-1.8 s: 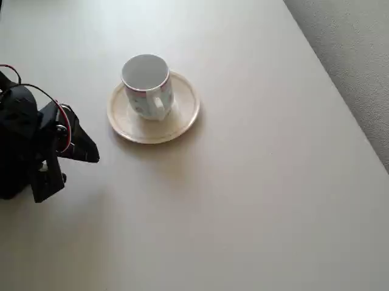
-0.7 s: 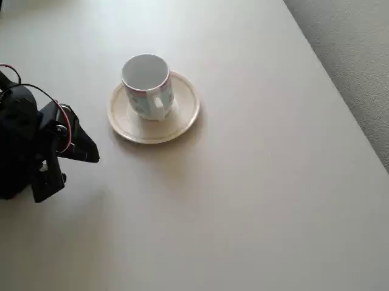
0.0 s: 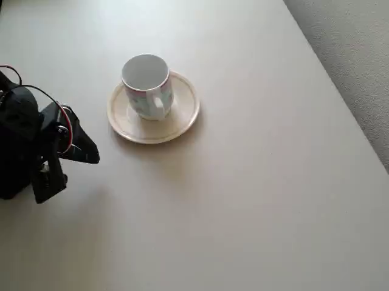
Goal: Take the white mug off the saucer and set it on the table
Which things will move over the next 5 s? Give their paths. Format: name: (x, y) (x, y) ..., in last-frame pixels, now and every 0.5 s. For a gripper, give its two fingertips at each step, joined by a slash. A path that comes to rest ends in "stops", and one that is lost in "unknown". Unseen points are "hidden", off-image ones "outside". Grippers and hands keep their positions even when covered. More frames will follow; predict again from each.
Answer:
white patterned mug: (148, 87) (148, 87) (148, 87) (148, 87) (148, 87) (148, 87) (147, 87) (151, 84) (150, 60) (159, 113) (162, 156)
black robot gripper: (99, 159)/(97, 162) (111, 124)/(94, 143) (128, 67)/(106, 86) (140, 83)/(119, 100) (141, 84)/(121, 100) (147, 92)/(128, 107) (145, 99)/(134, 112) (141, 97)/(136, 103) (137, 71)/(131, 76) (143, 124)/(137, 130) (148, 164)/(142, 170)

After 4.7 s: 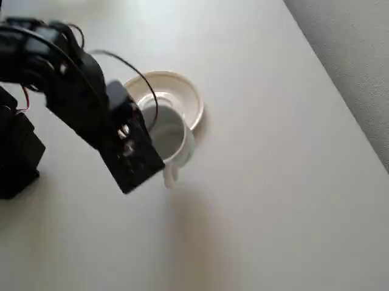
white patterned mug: (164, 143) (159, 167) (157, 173) (157, 163) stops
black robot gripper: (150, 153)/(143, 158) (147, 174)/(141, 180) (145, 179)/(140, 185) (165, 159)/(139, 185) (117, 120)/(110, 129) (100, 108)/(98, 112) (99, 121)/(97, 124) (101, 133)/(99, 137) stops

